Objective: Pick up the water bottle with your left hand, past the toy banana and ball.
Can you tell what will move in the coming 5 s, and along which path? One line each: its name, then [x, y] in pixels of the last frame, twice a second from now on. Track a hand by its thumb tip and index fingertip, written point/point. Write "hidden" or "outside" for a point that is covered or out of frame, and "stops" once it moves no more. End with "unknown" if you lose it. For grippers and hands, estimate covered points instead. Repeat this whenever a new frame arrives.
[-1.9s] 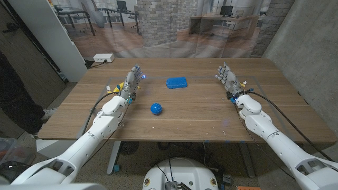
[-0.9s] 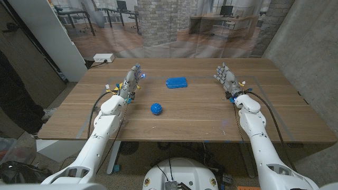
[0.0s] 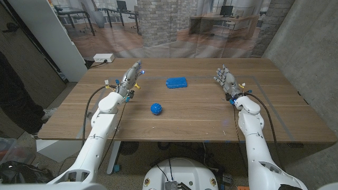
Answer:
left robot hand: [144, 72]/[141, 61] [143, 71]/[142, 60] [141, 70]/[141, 61] [139, 70]/[141, 62] [138, 70]/[140, 62] [137, 70]/[141, 64] [137, 71]/[142, 66] [138, 71]/[143, 68] [142, 70]/[143, 68] [142, 71]/[141, 63] [142, 75]/[142, 64]

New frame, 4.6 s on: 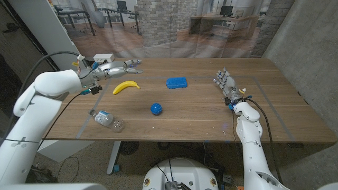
left robot hand: [143, 72]/[141, 62] [142, 76]/[142, 64] [141, 79]/[142, 66] [140, 83]/[143, 68] [138, 86]/[142, 70] [136, 89]/[142, 73] [132, 94]/[141, 77] [128, 98]/[139, 81] [123, 103]/[138, 87] [118, 108]/[135, 94] [112, 112]/[131, 98]

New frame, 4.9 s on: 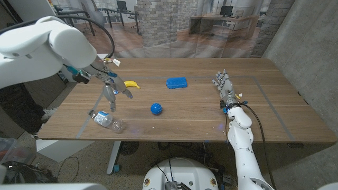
left robot hand: [113, 111]/[132, 98] [110, 114]/[128, 100] [106, 117]/[124, 102] [105, 120]/[123, 105] [106, 123]/[123, 108] [106, 126]/[123, 111] [105, 129]/[121, 113] [104, 130]/[120, 115] [102, 131]/[119, 116] stops

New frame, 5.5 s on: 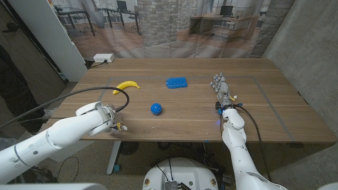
clear plastic water bottle: [108, 121] [108, 121] [109, 120] [110, 118] [112, 114] [113, 108] [114, 103] [116, 98] [118, 93] [120, 89] [123, 83]
left robot hand: [105, 131]/[117, 117] [106, 131]/[118, 117] [108, 130]/[121, 117] [110, 128]/[123, 116] [113, 123]/[126, 110] [116, 118]/[128, 105] [118, 112]/[129, 99] [120, 107]/[130, 94] [122, 102]/[131, 89] [125, 97]/[131, 84] [128, 92]/[132, 79]
right robot hand: [211, 83]/[216, 75] [211, 83]/[216, 75] [211, 82]/[216, 74] [211, 81]/[216, 73] [212, 80]/[217, 72] [212, 80]/[217, 71] [211, 79]/[217, 71] [212, 77]/[216, 69] [211, 75]/[216, 67] [211, 73]/[216, 64] [212, 71]/[216, 62]

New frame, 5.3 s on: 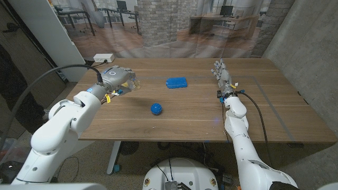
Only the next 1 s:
clear plastic water bottle: [125, 80] [124, 75] [124, 70]
left robot hand: [129, 90]/[133, 75] [130, 86]/[131, 70] [130, 82]/[129, 65]

